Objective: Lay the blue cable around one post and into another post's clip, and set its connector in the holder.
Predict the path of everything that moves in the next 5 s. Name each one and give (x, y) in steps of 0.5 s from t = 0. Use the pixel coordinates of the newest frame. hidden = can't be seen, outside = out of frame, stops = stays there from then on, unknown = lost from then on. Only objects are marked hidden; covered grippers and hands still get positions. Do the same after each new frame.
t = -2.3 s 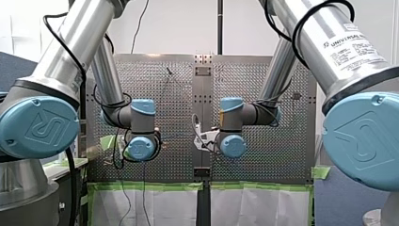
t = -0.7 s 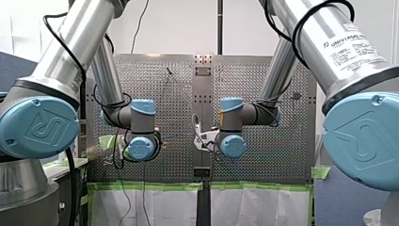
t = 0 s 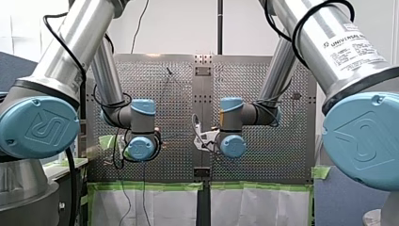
robot's left gripper: (157, 138) (157, 138) (157, 138) (157, 138) (157, 138) (157, 138) (157, 138) (157, 138) (157, 138) (158, 139) (161, 147)
robot's right gripper: (214, 133) (214, 133) (214, 133) (214, 133) (214, 133) (214, 133) (214, 133) (214, 133) (214, 144) stops

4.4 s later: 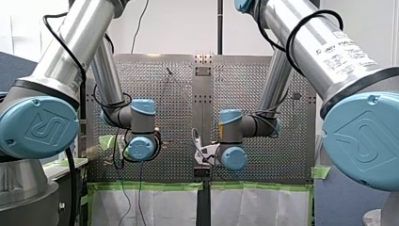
blue cable: (145, 167) (146, 167) (148, 167) (154, 158) (152, 146) (148, 135) (148, 126) (151, 121) (152, 118) (154, 116) (158, 114)
robot's left gripper: (157, 138) (162, 146) (161, 147) (161, 134) (157, 118) (156, 95) (153, 84) (153, 74) (153, 63) (152, 56) (155, 53)
robot's right gripper: (215, 147) (215, 147) (214, 146) (199, 120) (208, 100) (220, 85) (222, 62) (219, 50) (216, 49) (214, 38) (213, 41)

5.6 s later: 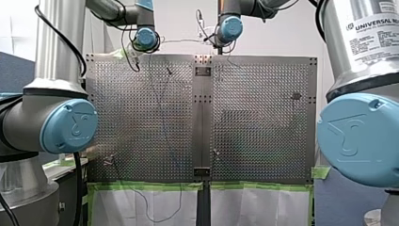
blue cable: (162, 112) (161, 118) (159, 124) (159, 129) (163, 129) (168, 128) (171, 128) (174, 129) stops
robot's left gripper: (153, 44) (152, 60) (153, 70) (154, 74) stops
robot's right gripper: (214, 42) (216, 51) (223, 59) (231, 78) (244, 104) (249, 134) (254, 163) (264, 194) (270, 213) (262, 198) (262, 173)

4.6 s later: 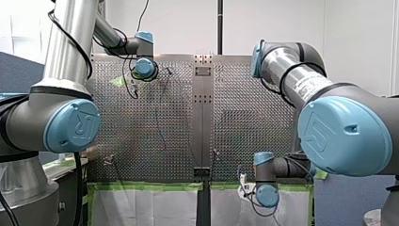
robot's right gripper: (260, 191) (264, 170) (271, 178) (269, 188) (271, 201) (270, 214) (265, 198) (261, 182) (262, 163) (266, 157) (264, 138)

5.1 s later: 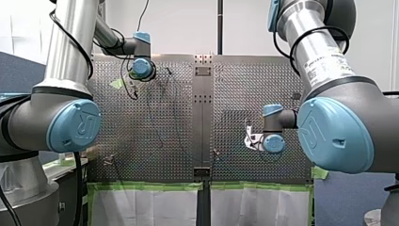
robot's left gripper: (151, 74) (152, 74) (155, 77) (151, 79) (156, 76) (157, 71) (149, 62) (148, 38) (155, 49) stops
robot's right gripper: (263, 139) (263, 150) (262, 150) stops

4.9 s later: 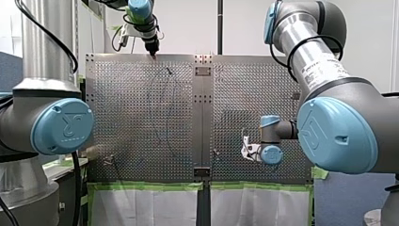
robot's left gripper: (155, 51) (158, 51) (160, 51) (160, 51) (163, 52) (172, 51) (191, 82) (194, 116) (184, 144) (187, 157) (188, 171)

